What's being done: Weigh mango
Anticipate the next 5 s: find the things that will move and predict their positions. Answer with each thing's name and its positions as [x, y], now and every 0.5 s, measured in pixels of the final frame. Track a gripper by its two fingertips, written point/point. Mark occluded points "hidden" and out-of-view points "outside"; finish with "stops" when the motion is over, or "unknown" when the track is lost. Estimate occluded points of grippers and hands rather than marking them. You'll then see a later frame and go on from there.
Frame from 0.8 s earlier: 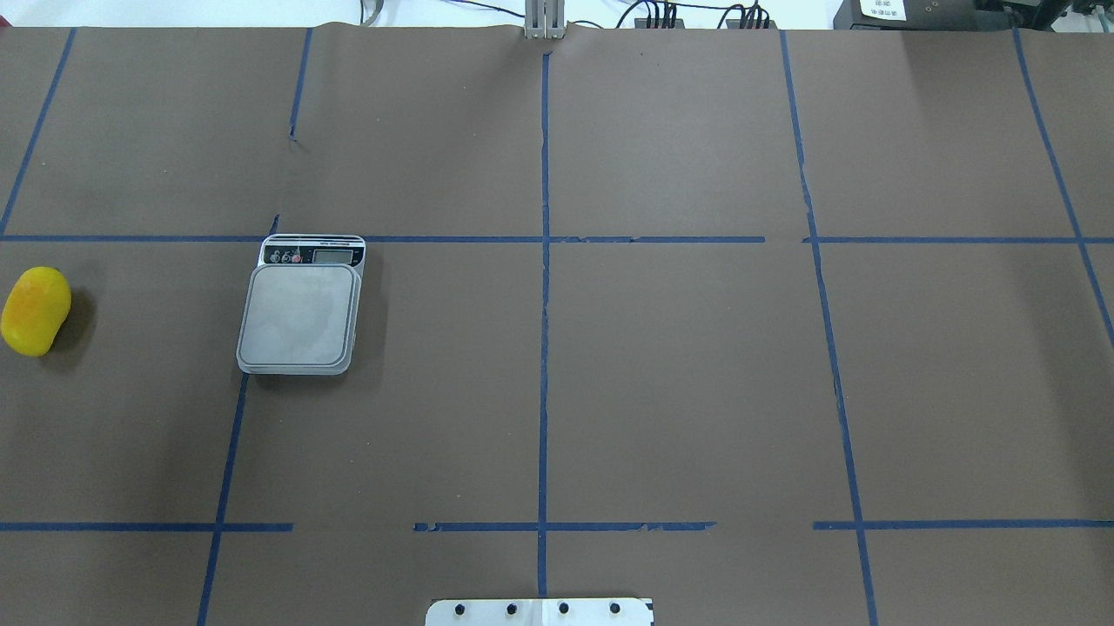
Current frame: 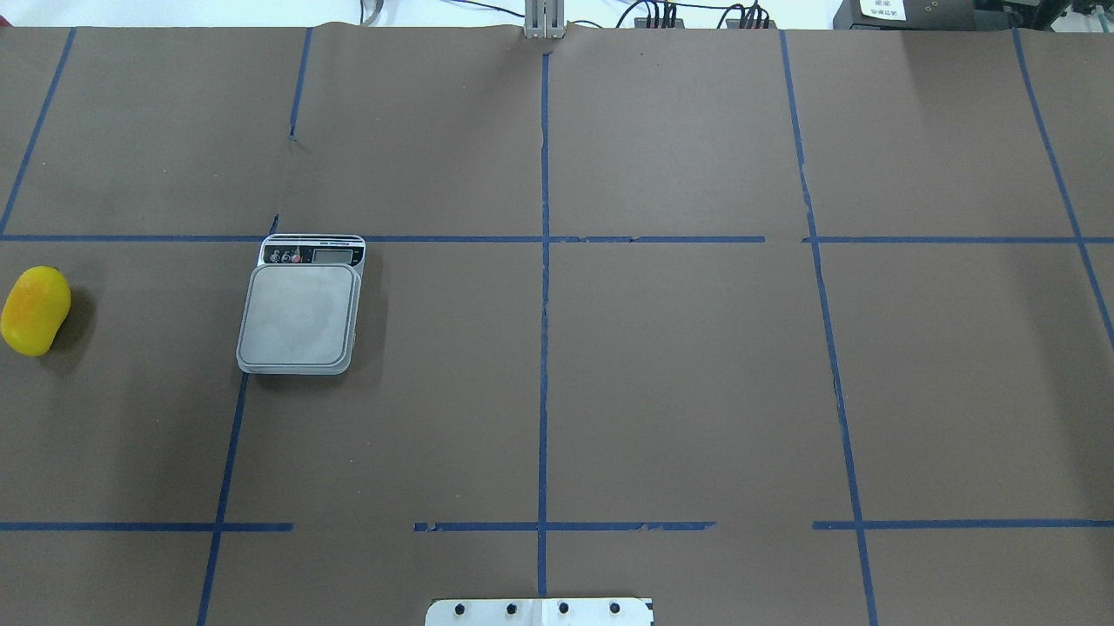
yellow mango: [35, 311] [35, 311] [37, 308] [45, 300] [96, 294] [225, 294] [277, 296] [287, 297] stops
robot's left gripper: outside outside/[17, 287] outside/[54, 306] [24, 303]/[66, 310] [74, 262]/[116, 262] [214, 278]/[255, 271] [267, 296]/[309, 289] [271, 299]/[313, 293] [260, 296]/[319, 288] [154, 230]/[224, 226] outside

